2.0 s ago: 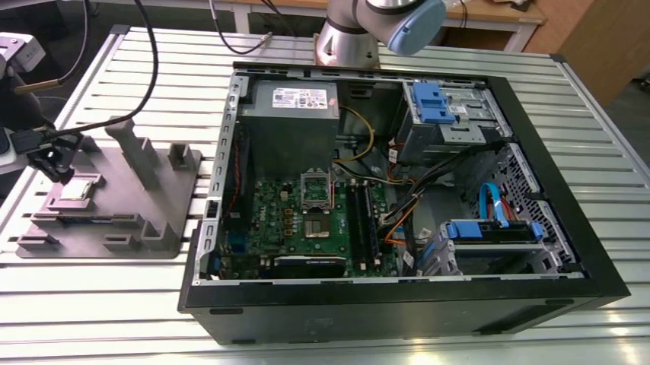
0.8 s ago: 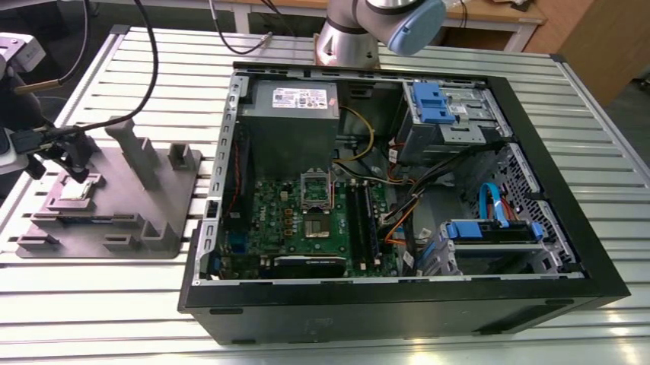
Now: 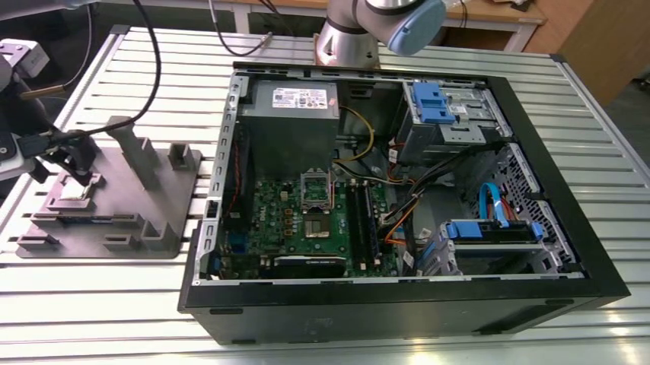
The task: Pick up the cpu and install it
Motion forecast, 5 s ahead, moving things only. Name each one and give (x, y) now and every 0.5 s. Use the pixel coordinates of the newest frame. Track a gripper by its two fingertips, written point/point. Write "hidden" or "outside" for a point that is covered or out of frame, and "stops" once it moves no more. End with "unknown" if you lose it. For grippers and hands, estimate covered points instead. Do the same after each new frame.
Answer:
gripper: (88, 194)/(49, 192) (90, 196)/(51, 196) (94, 197)/(55, 198) (95, 199)/(57, 200) (95, 200)/(57, 201) stops

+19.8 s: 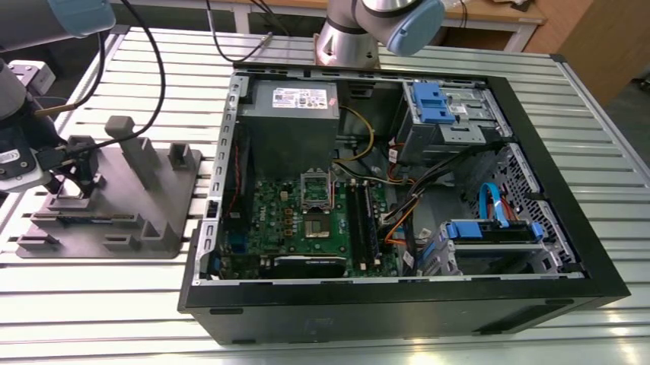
square silver CPU: (72, 188) (72, 188) (72, 188) (72, 188) (70, 185) (68, 183) (66, 181) (64, 178) (59, 173) (53, 167) (52, 165)
gripper: (92, 203)/(61, 203) (90, 203)/(64, 203) (90, 203)/(64, 203) (90, 203)/(65, 203) (89, 203)/(64, 203) (87, 200)/(62, 200) (85, 198)/(59, 197) (81, 194)/(55, 194) (76, 188)/(49, 188) (71, 183)/(44, 182) (70, 181)/(42, 181)

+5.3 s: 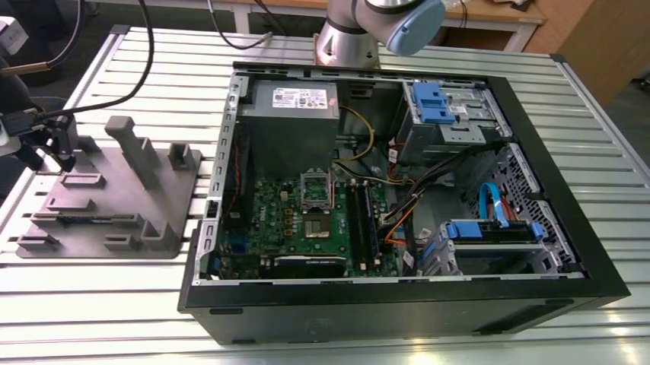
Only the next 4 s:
square silver CPU: (51, 164) (51, 164) (51, 164) (48, 161) (44, 157) (39, 151) (31, 143) (23, 135) (17, 129)
gripper: (71, 180)/(43, 179) (71, 180)/(43, 179) (70, 179)/(43, 179) (68, 177)/(40, 176) (64, 173)/(36, 172) (59, 166)/(29, 166) (52, 159)/(22, 158) (44, 150)/(13, 149) (39, 144)/(7, 144)

